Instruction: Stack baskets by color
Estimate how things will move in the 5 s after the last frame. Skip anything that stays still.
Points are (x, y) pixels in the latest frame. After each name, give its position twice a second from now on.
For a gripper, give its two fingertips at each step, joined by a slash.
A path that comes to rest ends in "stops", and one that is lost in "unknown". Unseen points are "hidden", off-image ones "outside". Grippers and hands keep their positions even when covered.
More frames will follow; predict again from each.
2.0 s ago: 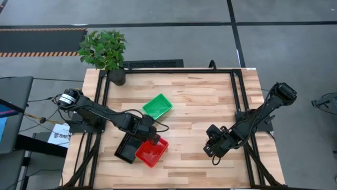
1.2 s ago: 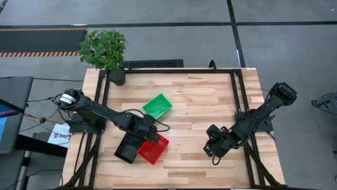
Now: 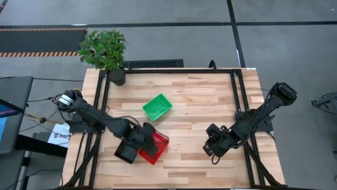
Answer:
robot's left gripper: (151, 142)/(155, 146) (152, 139)/(156, 143) (152, 138)/(155, 142) (156, 142)/(160, 147) (159, 145)/(159, 145) (159, 145)/(159, 145) (161, 143)/(161, 143) (166, 138)/(166, 138) (171, 135)/(171, 135) (166, 124)/(166, 124) (149, 125)/(149, 125)
robot's right gripper: (205, 144)/(209, 140) (205, 144)/(209, 140) (205, 144)/(209, 140) (205, 144)/(209, 140) (206, 144)/(209, 140) (206, 145)/(209, 141) (206, 145)/(209, 141) (206, 144)/(209, 141) (204, 142)/(208, 139) (197, 133)/(199, 128) (218, 111)/(216, 105)

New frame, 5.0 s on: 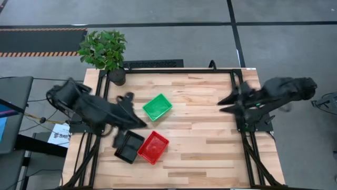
robot's left gripper: (149, 125)/(149, 125) (121, 107)/(121, 107) (122, 120)/(122, 120) (124, 124)/(124, 124) (127, 127)/(127, 127) stops
robot's right gripper: (218, 111)/(216, 105) (239, 98)/(235, 93) (234, 105)/(231, 100) (221, 115)/(218, 110) (217, 120)/(214, 115) (215, 122)/(212, 117) stops

